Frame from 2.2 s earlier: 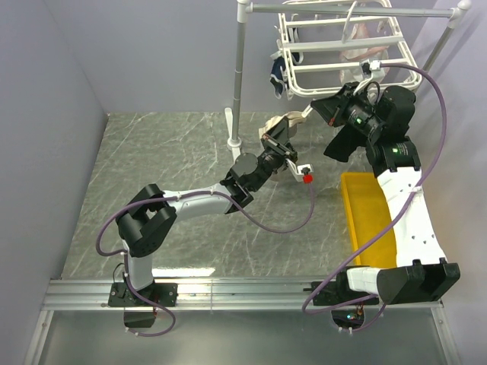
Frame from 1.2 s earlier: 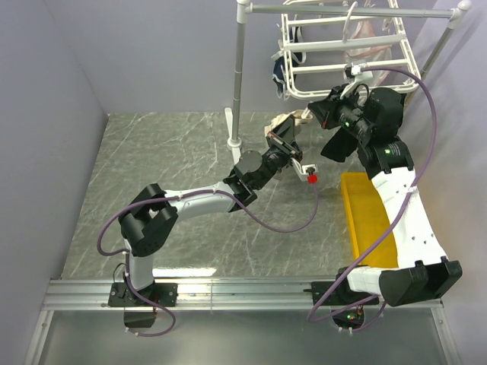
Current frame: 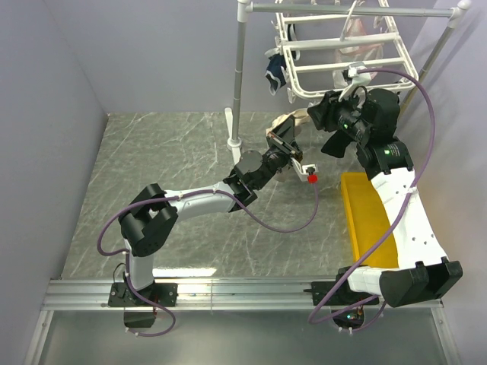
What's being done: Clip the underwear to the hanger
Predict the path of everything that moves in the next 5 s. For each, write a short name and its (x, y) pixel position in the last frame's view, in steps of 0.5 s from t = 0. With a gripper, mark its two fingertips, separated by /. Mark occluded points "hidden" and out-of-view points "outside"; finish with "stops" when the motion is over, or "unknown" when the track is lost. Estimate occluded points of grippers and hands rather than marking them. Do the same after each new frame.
beige underwear: (289, 141) (290, 138) (294, 137) (294, 140) (295, 146) (296, 141) (293, 140) (294, 141) (295, 143) (298, 146) (304, 148)
robot's left gripper: (294, 118)/(294, 118) (294, 112)/(295, 114) (285, 121)/(287, 134) (258, 140)/(267, 162) (237, 158)/(249, 179) (249, 127)/(262, 146) (262, 70)/(272, 83) (272, 68)/(282, 81) (283, 67)/(293, 82) (289, 71)/(290, 71) (285, 70)/(286, 73)
robot's right gripper: (308, 109)/(319, 106) (306, 111)/(321, 107) (309, 111)/(324, 107) (311, 111)/(327, 107) (313, 123)/(331, 115) (319, 128)/(338, 119) (322, 101)/(340, 95) (326, 104)/(344, 97) (328, 107)/(347, 99) stops

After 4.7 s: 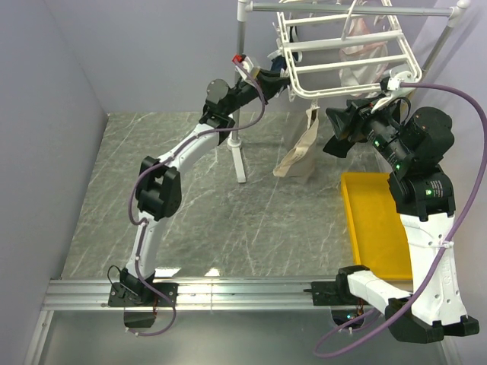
beige underwear: (300, 148) (307, 149) (320, 149) (327, 151) (324, 148) (332, 143) (331, 142) (332, 142) (334, 142) (333, 142) (330, 143)
white clip hanger: (345, 43) (330, 46) (326, 50) (324, 52) (325, 51) (326, 51) (326, 50) stops
robot's left gripper: (287, 76)/(289, 77) (284, 67)/(285, 70) (291, 80)/(292, 83) (295, 82)/(296, 86) (297, 81)/(298, 85) (303, 84)/(304, 88) (305, 88)/(306, 91) (306, 91)/(308, 94) (308, 92)/(310, 95) (309, 93)/(311, 96) (305, 92)/(311, 105)
robot's right gripper: (328, 108)/(347, 100) (331, 104)/(350, 97) (337, 100)/(355, 94) (340, 98)/(358, 93) (328, 97)/(343, 91) (310, 97)/(324, 90) (303, 90)/(321, 87) (301, 82)/(318, 84) (303, 85)/(319, 88) (305, 86)/(313, 88) (313, 85)/(314, 85)

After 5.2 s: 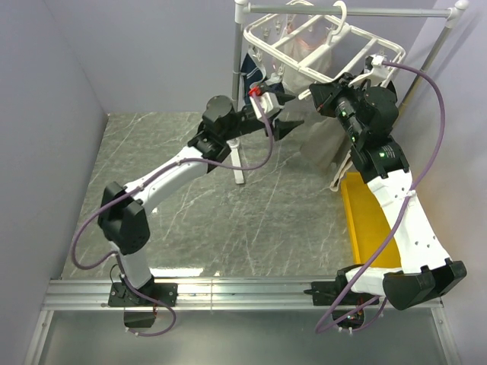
beige underwear: (329, 144) (336, 143) (334, 146) (339, 143) (336, 145) (338, 144) (333, 144) (338, 143) (335, 143) (336, 141) (332, 145)
robot's left gripper: (295, 98)/(303, 120) (285, 172)/(287, 197) (310, 174)/(303, 189) (319, 170)/(318, 194) (297, 188)/(309, 203) (303, 195)/(318, 210) (311, 197)/(326, 214) (326, 185)/(338, 198) (328, 182)/(341, 196) (338, 169)/(338, 169) (311, 155)/(311, 155)

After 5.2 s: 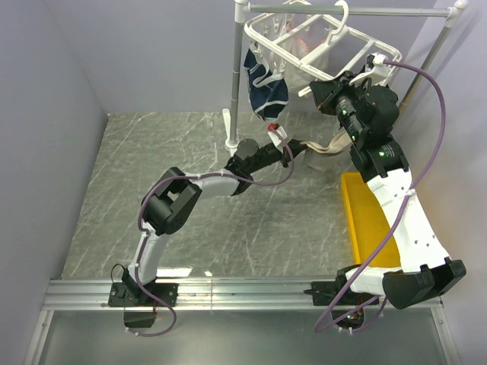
robot's left gripper: (308, 145)/(308, 145) (320, 139)/(321, 141) (321, 144)/(322, 148) (313, 146)/(316, 154) (303, 157)/(310, 165) (297, 170)/(305, 174) (298, 165)/(306, 184) (301, 171)/(297, 193) (316, 163)/(306, 177) (318, 160)/(306, 168) (328, 166)/(315, 173)
robot's right gripper: (315, 82)/(315, 83) (313, 83)/(313, 83) (311, 83)/(312, 83) (310, 82)/(311, 82) (309, 82)/(310, 82) (307, 79)/(308, 79) stops

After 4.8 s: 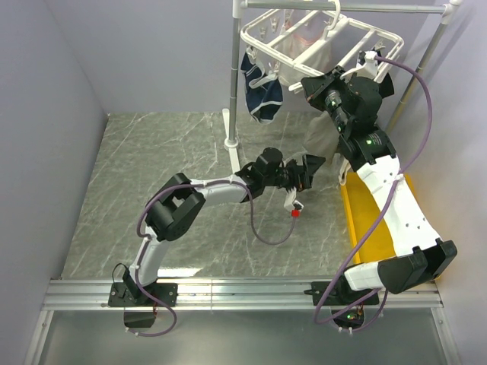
beige underwear: (330, 138) (332, 139) (332, 142) (336, 144) (336, 144) (336, 143) (335, 144) (332, 144) (330, 145) (329, 147) (323, 146)
robot's left gripper: (325, 161)/(311, 169) (331, 168)/(320, 174) (331, 168)/(322, 172) (327, 172)/(320, 175) (327, 173)/(319, 176) (327, 177)/(318, 181) (329, 175)/(319, 180) (329, 172)/(324, 175) (324, 170)/(324, 170) (318, 162)/(318, 162) (305, 157)/(305, 157)

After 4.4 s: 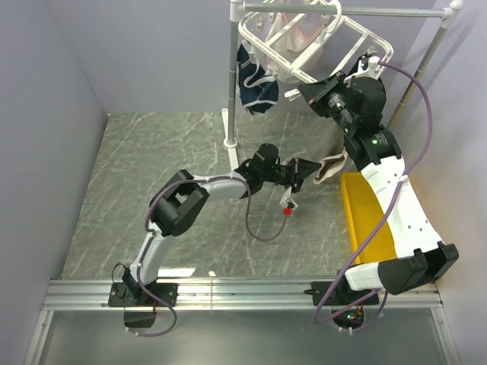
beige underwear: (331, 147) (325, 146) (318, 146) (311, 135) (317, 134) (317, 128) (324, 126) (321, 124) (318, 122) (315, 121) (306, 118)
robot's left gripper: (320, 167)/(320, 167) (309, 158)/(309, 158) (293, 144)/(293, 144) (296, 110)/(296, 110) (299, 110)/(299, 110) (300, 96)/(300, 96) (309, 101)/(309, 101) (307, 96)/(307, 96) (308, 93)/(308, 93) (306, 89)/(306, 89) (308, 86)/(308, 86)
robot's right gripper: (300, 87)/(301, 88) (305, 87)/(305, 87) (310, 86)/(311, 87) (308, 89)/(309, 89) (307, 90)/(308, 90) (307, 91)/(307, 90) (305, 92)/(306, 92) stops

